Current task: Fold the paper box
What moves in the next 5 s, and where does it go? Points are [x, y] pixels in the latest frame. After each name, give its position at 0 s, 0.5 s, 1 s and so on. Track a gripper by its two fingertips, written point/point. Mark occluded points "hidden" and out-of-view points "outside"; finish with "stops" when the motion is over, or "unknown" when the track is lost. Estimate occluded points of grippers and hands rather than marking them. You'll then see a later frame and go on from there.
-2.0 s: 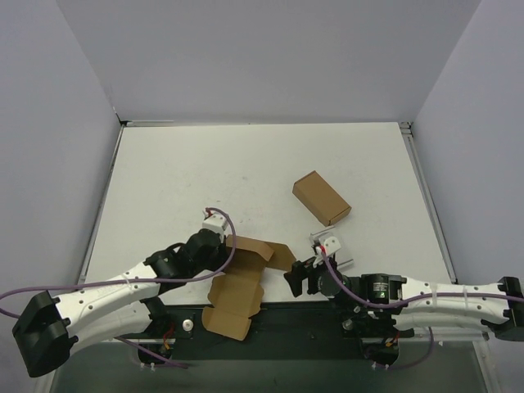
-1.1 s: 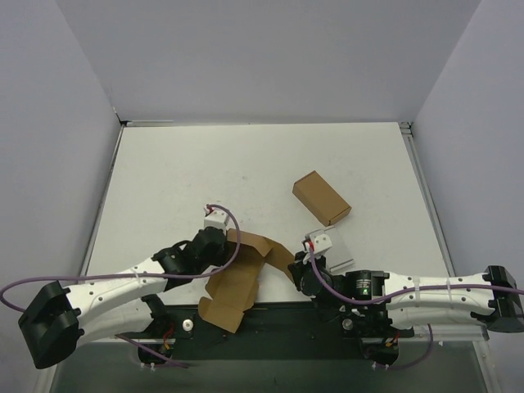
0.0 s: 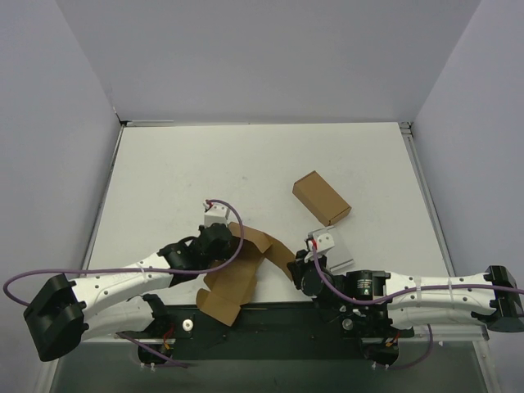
open brown cardboard box: [238, 270] [242, 272] [245, 277] [244, 281] [241, 280] [243, 280] [246, 281] [245, 283] [246, 285] [248, 288] [251, 288]
robot's left gripper: [224, 241]/[225, 241] [226, 242]/[227, 242] [231, 249]/[232, 249] [233, 253]/[234, 254] [229, 252]/[230, 252] [232, 249]/[233, 249] [226, 251]/[227, 251] [228, 254]/[229, 254] [231, 257]/[232, 257] [231, 260]/[232, 260] [231, 263]/[232, 263]
robot's right gripper: [288, 264]/[292, 263] [286, 265]/[295, 263] [284, 266]/[311, 260] [288, 267]/[302, 262] [286, 270]/[290, 269] [287, 270]/[290, 269] [289, 271]/[310, 266] [264, 260]/[284, 260] [260, 249]/[277, 253] [252, 251]/[265, 255] [253, 248]/[257, 250]

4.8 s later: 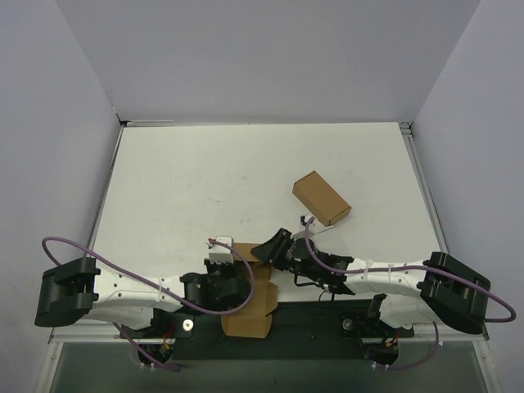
robot's right gripper: [253, 249]/[259, 252] [255, 247]/[257, 249] [263, 256]/[273, 260] [281, 276]/[284, 276] [272, 269]/[275, 269] [261, 273]/[264, 273] [268, 290]/[278, 288] [301, 252]/[316, 251] [293, 250]/[304, 250] [287, 264]/[296, 262] [276, 275]/[283, 270]

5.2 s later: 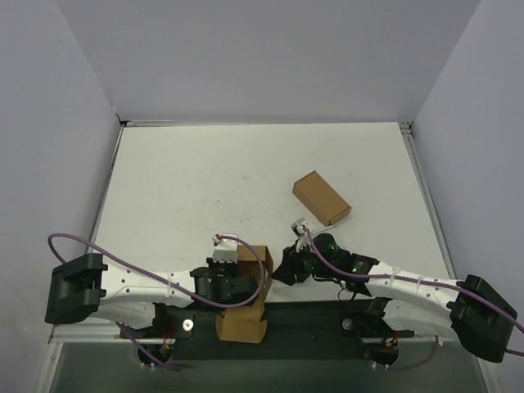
open brown cardboard box: [246, 292] [244, 293] [246, 293] [252, 291] [258, 289] [265, 287] [267, 286] [266, 286] [261, 287] [253, 290] [248, 293]
robot's left gripper: [227, 265]/[229, 265] [229, 264]/[230, 265] [230, 264]/[231, 264] [233, 264]/[234, 264] [236, 263]/[237, 263] [241, 264]/[242, 264] [239, 263]/[240, 264] [238, 262]/[239, 262] [242, 260]/[243, 260] [234, 259]/[235, 259] [229, 261]/[250, 270]
robot's right gripper: [272, 275]/[279, 270] [261, 278]/[269, 271] [256, 279]/[269, 266] [258, 270]/[272, 258] [266, 259]/[275, 255] [275, 252]/[281, 251] [276, 251]/[282, 251] [277, 250]/[283, 251] [281, 259]/[303, 258] [283, 284]/[307, 275] [278, 274]/[300, 270]

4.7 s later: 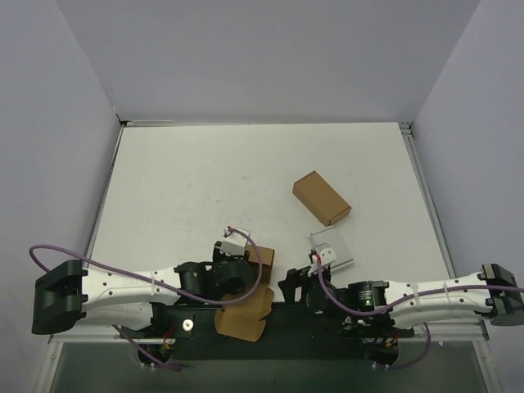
open brown cardboard box: [248, 292] [248, 294] [248, 294] [248, 294] [250, 293] [251, 293] [252, 293] [252, 293] [253, 291] [247, 276] [246, 259]
robot's left gripper: [229, 258]/[242, 263] [229, 269]/[250, 279] [216, 259]/[237, 265] [216, 248]/[234, 250] [222, 252]/[237, 254] [227, 255]/[236, 257] [220, 244]/[239, 247] [192, 211]/[215, 213] [185, 218]/[208, 221] stops
robot's right gripper: [280, 282]/[303, 273] [275, 268]/[296, 266] [268, 259]/[285, 262] [269, 263]/[285, 266] [272, 263]/[285, 266] [272, 263]/[282, 266] [272, 260]/[295, 253] [254, 273]/[271, 250] [257, 265]/[266, 249] [270, 245]/[275, 238] [278, 243]/[286, 239]

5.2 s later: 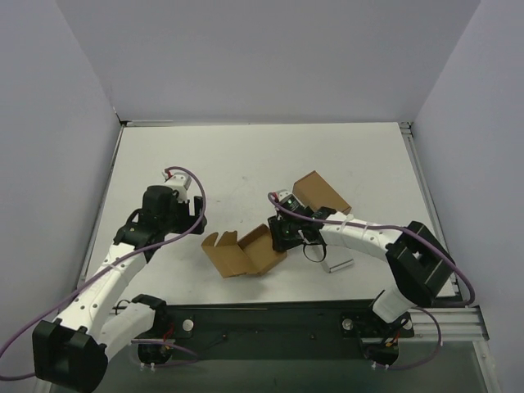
open brown cardboard box: [246, 253] [254, 249] [255, 249] [243, 252] [244, 247] [243, 234] [262, 224] [270, 220] stops
robot's left gripper: [182, 218]/[205, 220] [171, 212]/[196, 213] [170, 212]/[196, 213] [171, 213]/[196, 214] [173, 214]/[199, 216] [174, 214]/[199, 216] [174, 213]/[199, 215] [187, 214]/[210, 219] [222, 201]/[240, 211] [231, 197]/[248, 207] [241, 201]/[251, 207]
robot's right gripper: [274, 248]/[283, 245] [266, 246]/[287, 244] [273, 253]/[290, 251] [271, 261]/[293, 258] [266, 247]/[281, 233] [267, 248]/[272, 243] [289, 247]/[293, 245] [280, 245]/[298, 246] [295, 221]/[317, 222] [290, 214]/[310, 211] [292, 208]/[307, 206]

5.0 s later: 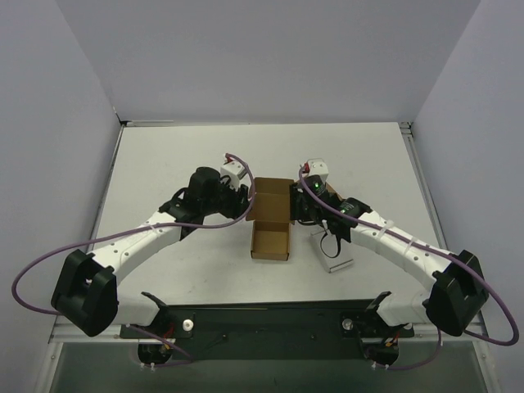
open brown cardboard box: [270, 219] [271, 219] [270, 221] [266, 226] [265, 227] [266, 230] [263, 238] [268, 247] [271, 251] stops
robot's left gripper: [240, 201]/[251, 207] [244, 204]/[250, 207] [253, 208]/[253, 208] [256, 217]/[256, 217] [252, 224]/[252, 224] [249, 222]/[249, 222] [251, 228]/[251, 228] [253, 240]/[253, 240] [253, 244]/[253, 244] stops
robot's right gripper: [292, 208]/[307, 207] [292, 207]/[301, 206] [289, 210]/[294, 209] [287, 217]/[292, 217] [285, 217]/[289, 217] [281, 211]/[285, 211] [281, 220]/[285, 220] [279, 233]/[290, 234] [277, 258]/[303, 255] [300, 246]/[328, 248] [280, 229]/[300, 238]

